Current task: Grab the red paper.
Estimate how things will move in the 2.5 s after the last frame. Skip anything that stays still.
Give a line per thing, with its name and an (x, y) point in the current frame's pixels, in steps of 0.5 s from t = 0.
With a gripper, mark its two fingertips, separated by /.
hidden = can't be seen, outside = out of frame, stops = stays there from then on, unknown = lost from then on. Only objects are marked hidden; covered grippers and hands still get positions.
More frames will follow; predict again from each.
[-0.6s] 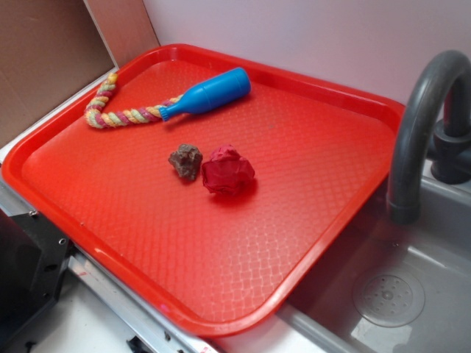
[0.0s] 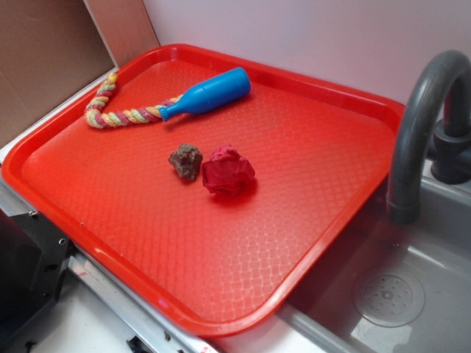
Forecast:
robot's right gripper: outside/(1, 27) (92, 13)/(85, 53) (187, 45)/(161, 93) (231, 97)/(203, 140) (252, 144)/(225, 183) (265, 178)/(242, 211)

